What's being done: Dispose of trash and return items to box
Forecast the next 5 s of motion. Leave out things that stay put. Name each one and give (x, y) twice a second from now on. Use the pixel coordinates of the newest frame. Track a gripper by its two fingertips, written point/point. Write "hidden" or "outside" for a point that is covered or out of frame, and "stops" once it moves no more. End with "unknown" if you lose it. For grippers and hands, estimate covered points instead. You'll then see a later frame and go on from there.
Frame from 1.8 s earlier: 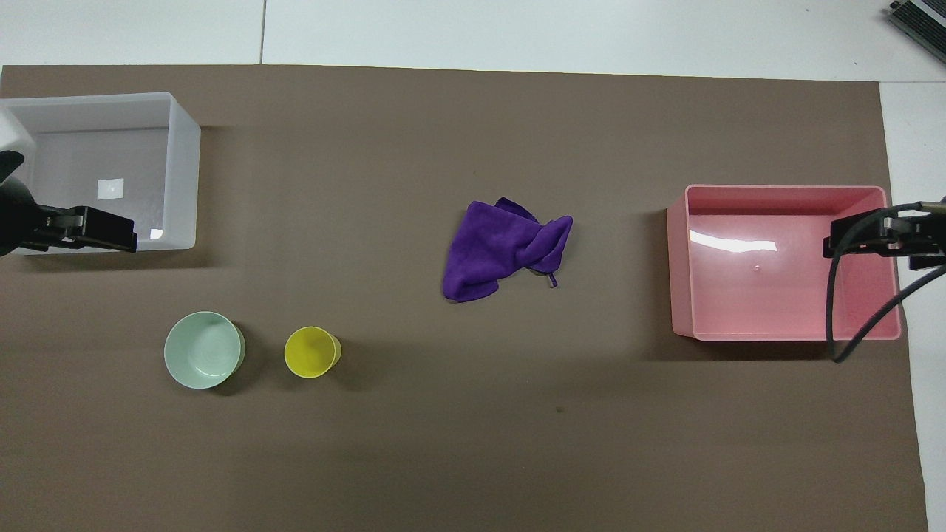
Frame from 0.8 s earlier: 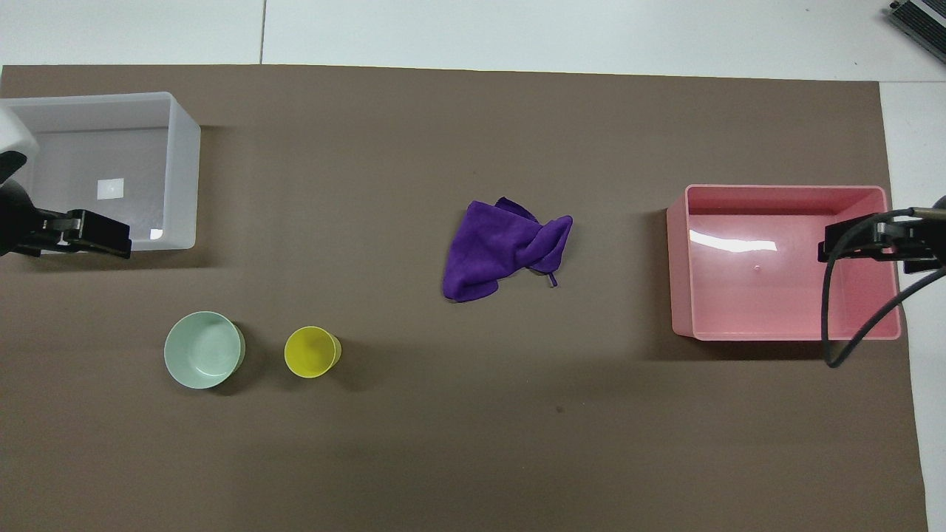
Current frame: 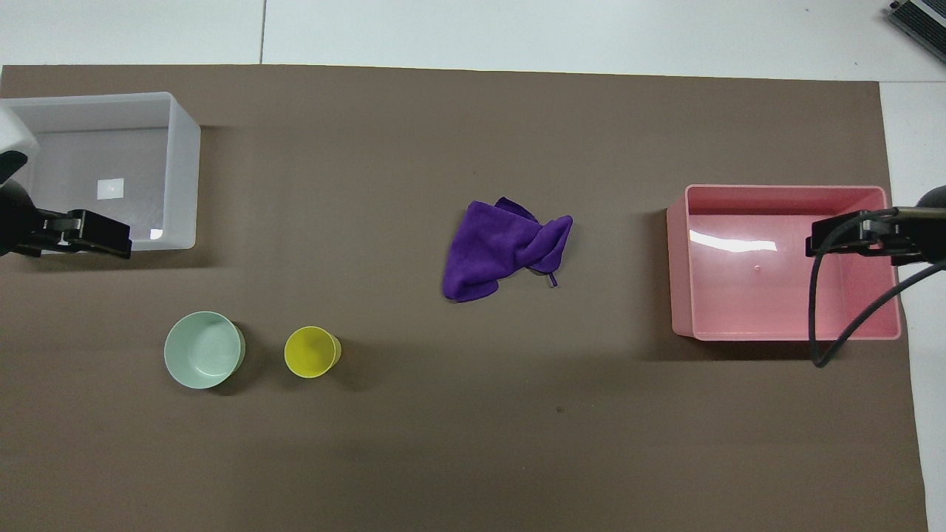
purple cloth: (503, 250) (503, 250) (503, 250) (503, 250) (506, 250) (523, 248) (580, 249) (675, 244) (765, 242) (780, 251) (773, 266)
mint green bowl: (204, 350) (204, 350) (204, 350) (204, 350) (204, 350) (204, 350) (205, 355) (189, 338) (125, 265) (107, 205) (111, 185)
robot's left gripper: (123, 248)/(39, 247) (124, 248)/(40, 247) (132, 250)/(49, 249) (184, 289)/(114, 287) (189, 336)/(130, 339) (203, 358)/(153, 361) (185, 359)/(178, 359) (165, 345)/(160, 346) (84, 255)/(79, 255) (73, 184)/(69, 184) (94, 194)/(85, 194)
robot's right gripper: (868, 245)/(789, 239) (688, 209)/(622, 207) (578, 211)/(523, 213) (543, 221)/(493, 228) (535, 224)/(501, 229) (535, 230)/(532, 231) (588, 228)/(584, 229) (703, 223)/(698, 223) (813, 222)/(808, 223) (816, 243)/(812, 243) (792, 261)/(789, 261)

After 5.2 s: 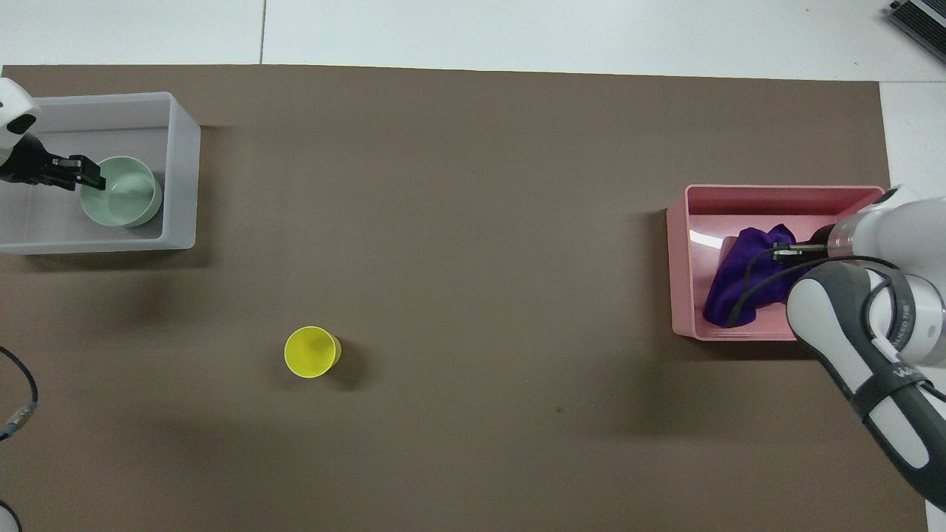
yellow cup: (312, 352) (312, 352) (312, 352) (312, 352) (312, 352) (312, 352) (270, 315) (90, 194) (96, 179) (95, 199) (109, 197)
robot's left gripper: (97, 182)/(69, 182) (94, 177)/(33, 172) (214, 254)/(154, 235) (307, 333)/(253, 313) (316, 353)/(284, 340) (297, 341)/(295, 340) (197, 284)/(195, 283) (58, 193)/(56, 192) (75, 170)/(73, 169) (74, 194)/(73, 193) (93, 198)/(66, 185)
robot's right gripper: (786, 257)/(778, 256) (806, 228)/(753, 222) (852, 232)/(782, 220) (912, 243)/(831, 229) (917, 241)/(835, 230) (921, 248)/(838, 238) (913, 262)/(830, 256) (910, 259)/(828, 253) (907, 262)/(826, 256) (909, 263)/(828, 257) (923, 265)/(842, 256)

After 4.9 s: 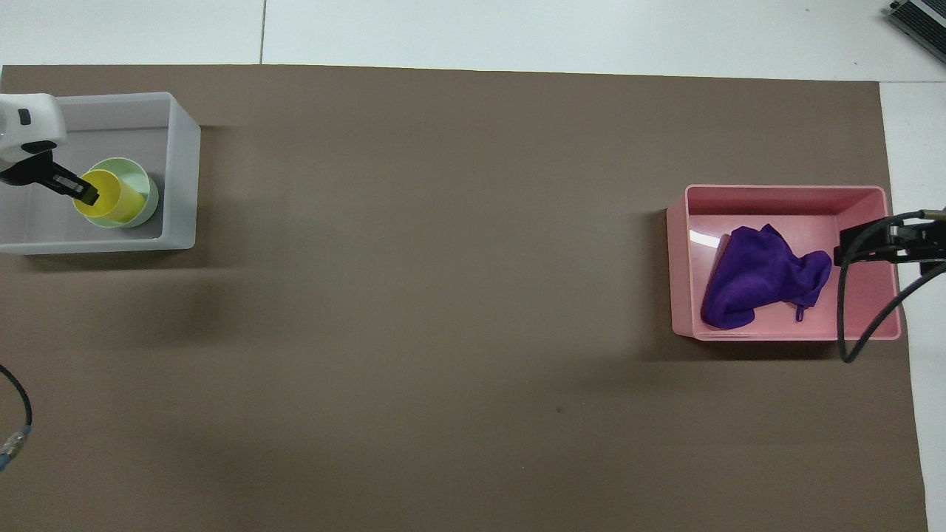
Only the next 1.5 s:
robot's left gripper: (88, 198)/(70, 189) (103, 187)/(50, 160) (128, 214)/(57, 197) (120, 278)/(36, 273)

